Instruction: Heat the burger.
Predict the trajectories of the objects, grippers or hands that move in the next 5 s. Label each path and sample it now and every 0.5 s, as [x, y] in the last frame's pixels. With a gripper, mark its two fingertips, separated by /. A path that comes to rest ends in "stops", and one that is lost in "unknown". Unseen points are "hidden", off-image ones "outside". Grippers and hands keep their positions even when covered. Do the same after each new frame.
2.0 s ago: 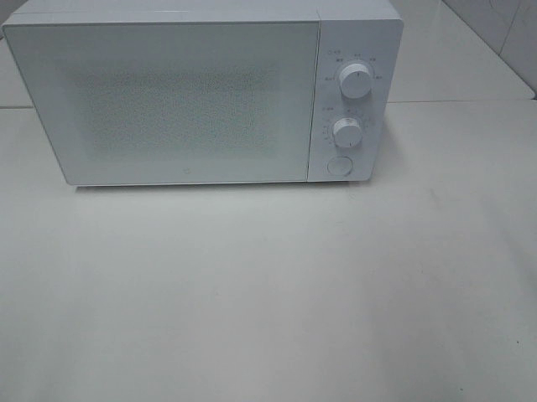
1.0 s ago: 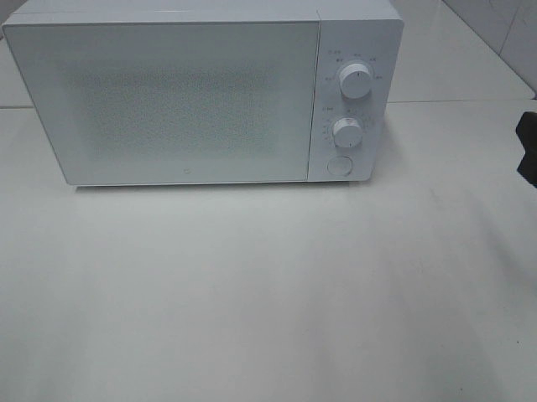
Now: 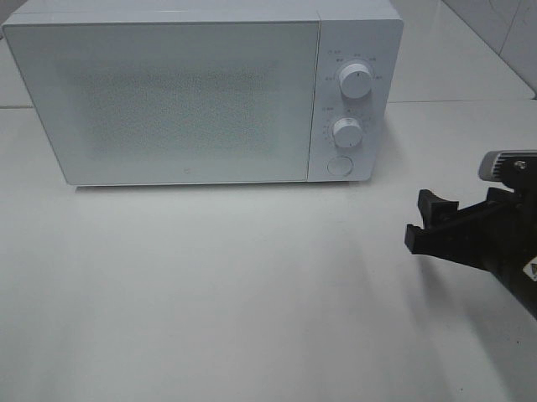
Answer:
black robot gripper: [422, 196]/[431, 196] [395, 187]/[404, 188] [368, 177]/[376, 179] [359, 173]/[365, 177] [376, 178]/[379, 184] [361, 174]/[363, 181] [337, 168]/[339, 174] [338, 166]/[340, 173] [343, 160]/[345, 167] [339, 162]/[340, 169] [338, 162]/[340, 168]

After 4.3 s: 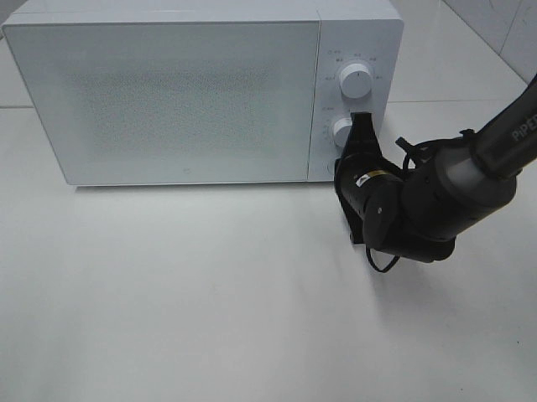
white microwave door: [171, 103] [171, 103] [171, 103] [142, 130] [99, 170] [59, 208] [55, 209] stops
black robot gripper: [339, 162]/[341, 169] [338, 162]/[340, 168] [338, 161]/[339, 168] [337, 160]/[339, 167] [337, 159]/[338, 165] [335, 159]/[337, 165] [320, 174]/[320, 181] [312, 186]/[310, 195] [322, 185]/[320, 203] [333, 185]/[329, 210] [344, 163]/[342, 204]

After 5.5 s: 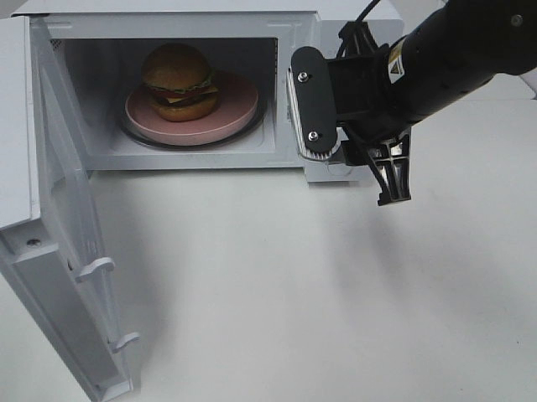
pink plate: [191, 108] [191, 108] [191, 108] [191, 108] [191, 108] [191, 108] [191, 108] [191, 108] [194, 111] [196, 115] [198, 119]
burger: [180, 83] [180, 83] [180, 83] [180, 83] [180, 83] [180, 83] [180, 83] [180, 83] [184, 85] [186, 87] [189, 90]
black robot gripper: [347, 88]/[350, 162] [303, 94]/[308, 166] [259, 101]/[265, 169] [225, 106]/[232, 172] [208, 111]/[214, 172] [200, 115]/[204, 173] [199, 120]/[203, 173] [204, 126]/[209, 176] [206, 141]/[208, 152] [209, 145]/[211, 156] [213, 150]/[214, 160]

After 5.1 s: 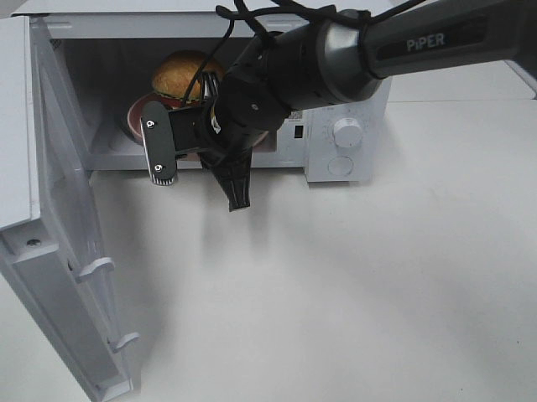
pink plate: [198, 120] [195, 131] [206, 149] [236, 159] [267, 168] [306, 183] [369, 197] [442, 209] [513, 194] hidden hidden
burger: [190, 90] [187, 99] [196, 115] [223, 121] [251, 127] [293, 135] [352, 146] [429, 162] [509, 156] hidden hidden
black robot gripper: [213, 151]/[215, 161] [217, 165]/[219, 175] [236, 181]/[237, 192] [274, 192]/[276, 203] [313, 202]/[315, 214] [357, 223]/[361, 235] [424, 239]/[427, 252] [500, 249]/[503, 263] outside outside outside

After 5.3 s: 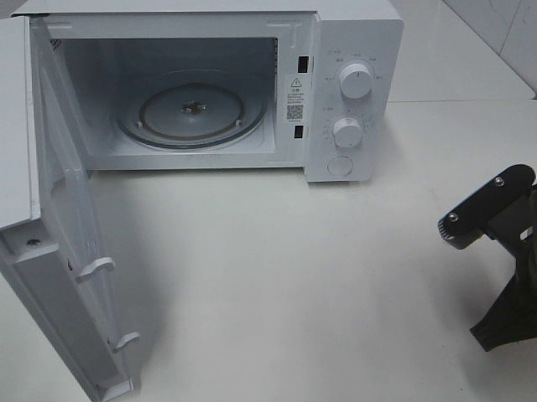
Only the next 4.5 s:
black robot gripper: outside [522, 328]/[529, 340] [507, 314]/[514, 348] [481, 268]/[480, 314] [432, 219]/[461, 271] outside outside outside outside outside

